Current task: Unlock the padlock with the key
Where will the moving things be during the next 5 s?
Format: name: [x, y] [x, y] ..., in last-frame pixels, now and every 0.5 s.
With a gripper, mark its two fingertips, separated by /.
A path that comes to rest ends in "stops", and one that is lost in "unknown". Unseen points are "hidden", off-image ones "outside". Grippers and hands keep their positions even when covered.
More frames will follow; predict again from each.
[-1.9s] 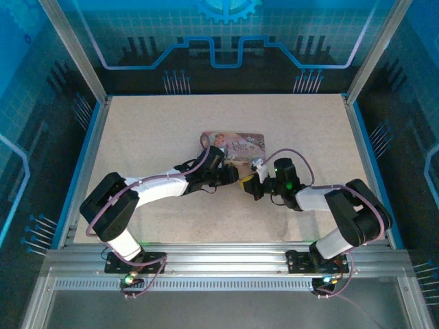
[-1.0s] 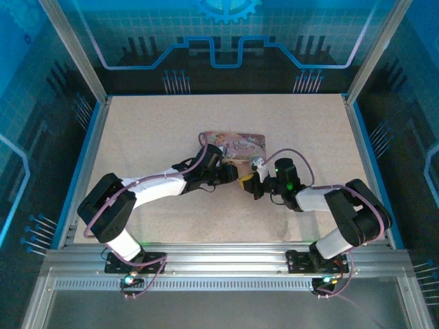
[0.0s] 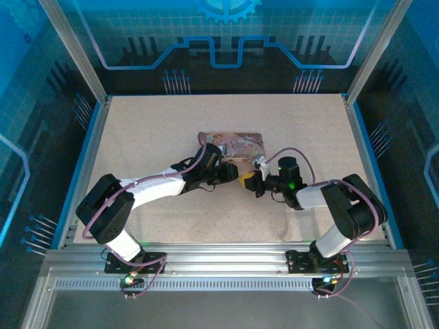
robot's left gripper: [232, 175]/[237, 174] [232, 175]/[237, 174] [232, 175]/[237, 174] [232, 175]/[237, 174] [232, 175]/[237, 173] [232, 175]/[237, 174] [231, 170]/[236, 169] [230, 167]/[235, 165] [233, 176]/[238, 174] [230, 180]/[241, 177] [221, 186]/[231, 180]
robot's right gripper: [241, 179]/[241, 179] [241, 179]/[241, 179] [241, 179]/[241, 179] [241, 179]/[241, 179] [241, 179]/[241, 179] [241, 178]/[241, 178] [237, 172]/[238, 172] [235, 168]/[235, 168] [239, 178]/[239, 177] [242, 185]/[242, 185] [237, 190]/[238, 190]

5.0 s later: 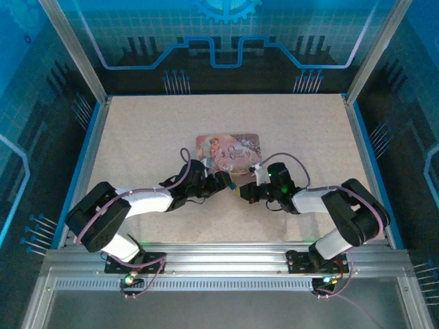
robot's right gripper: [237, 190]/[237, 190] [235, 194]/[236, 194] [233, 196]/[233, 196] [232, 195]/[232, 195] [231, 193]/[231, 193] [231, 191]/[232, 191] [234, 190]/[243, 193] [245, 177]/[264, 172] [239, 198]/[254, 176] [237, 205]/[244, 183] [231, 198]/[235, 186]

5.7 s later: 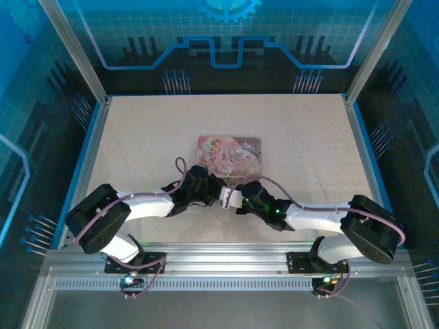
pink illustrated tin box: [229, 160] [229, 160] [228, 159] [228, 158] [227, 157] [227, 157] [227, 157] [227, 156] [226, 155] [224, 154] [223, 152]
small blue padlock: [228, 187] [228, 187] hidden [227, 183] [228, 182] [228, 181] [228, 183] [228, 184] [227, 182] [226, 180] [225, 177]
small metal key: hidden hidden hidden hidden hidden [231, 187] [230, 189] [230, 190] [227, 188] [224, 185] [221, 182]
robot's left gripper: [227, 187]/[228, 187] [227, 186]/[227, 186] [227, 185]/[227, 184] [227, 184]/[227, 183] [226, 186]/[229, 182] [211, 183]/[219, 173] [192, 178]/[203, 167] [186, 178]/[197, 166] [178, 177]/[191, 165] [184, 168]/[198, 157] [193, 170]/[205, 161]
robot's right gripper: [231, 193]/[233, 188] [232, 190]/[232, 189] [231, 188]/[232, 188] [231, 188]/[231, 187] [230, 188]/[230, 187] [231, 188]/[231, 188] [231, 189]/[231, 189] [228, 193]/[229, 193] [229, 195]/[232, 196] [230, 185]/[240, 186] [232, 172]/[245, 171]

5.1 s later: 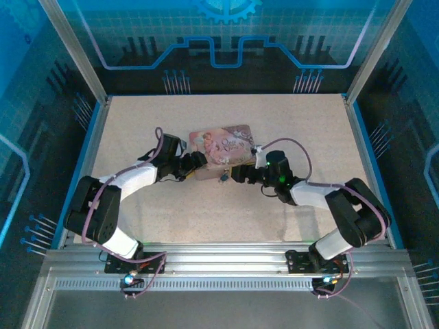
robot's left gripper: [194, 172]/[206, 163] [190, 169]/[203, 160] [202, 152]/[215, 145] [210, 150]/[223, 144] [211, 155]/[224, 149] [211, 155]/[224, 150] [211, 155]/[224, 150] [211, 155]/[224, 150] [210, 156]/[224, 150] [211, 158]/[224, 153] [211, 160]/[224, 155]
robot's right gripper: [231, 169]/[243, 167] [230, 169]/[242, 166] [225, 178]/[236, 174] [222, 176]/[231, 173] [220, 174]/[228, 171] [219, 173]/[224, 170] [221, 172]/[224, 170] [223, 171]/[224, 171] [225, 172]/[225, 172] stops

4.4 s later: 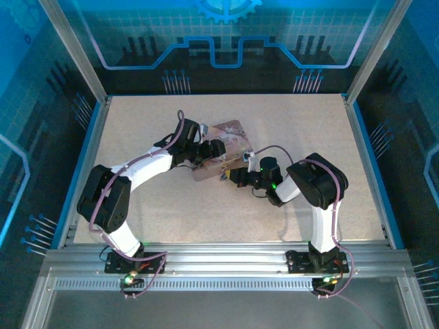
small blue padlock: [224, 175] [225, 175] [226, 173] [227, 172] [231, 169] [238, 166] [246, 175] [257, 191] [260, 204] [259, 211] [257, 212]
small metal key: [222, 180] [222, 180] [224, 179] [225, 177] [229, 175] [235, 171] [244, 181] [256, 198] [260, 210] [259, 218] [258, 219]
robot's left gripper: [211, 157]/[224, 152] [211, 160]/[224, 155] [211, 160]/[224, 155] [210, 160]/[223, 155] [209, 160]/[224, 155] [203, 157]/[220, 151] [188, 159]/[208, 154] [176, 170]/[195, 165] [174, 167]/[192, 163] stops
robot's right gripper: [227, 172]/[227, 172] [228, 171]/[228, 171] [228, 171]/[228, 171] [230, 169]/[230, 169] [234, 164]/[234, 165] [242, 162]/[242, 162] [248, 171]/[248, 171] [259, 187]/[259, 187] [262, 199]/[263, 199] [259, 208]/[259, 208] [255, 208]/[256, 208]

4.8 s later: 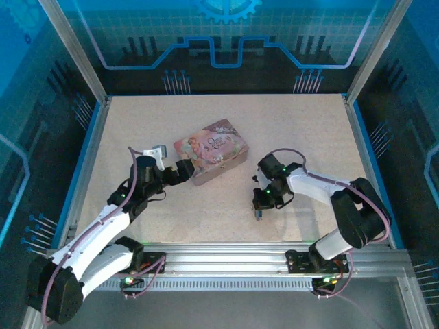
robot's left gripper: [173, 168]/[191, 163] [172, 169]/[191, 163] [172, 169]/[191, 163] [166, 162]/[185, 155] [146, 147]/[170, 142] [135, 156]/[161, 154] [130, 167]/[155, 163] [139, 164]/[162, 162] [141, 157]/[164, 156] [144, 153]/[167, 153] [144, 152]/[166, 152]
robot's right gripper: [256, 208]/[257, 208] [254, 208]/[255, 208] [253, 206]/[257, 206] [258, 188]/[270, 187] [282, 172]/[304, 173] [294, 180]/[318, 179] [293, 170]/[317, 168] [283, 159]/[305, 154] [281, 156]/[303, 151] stops

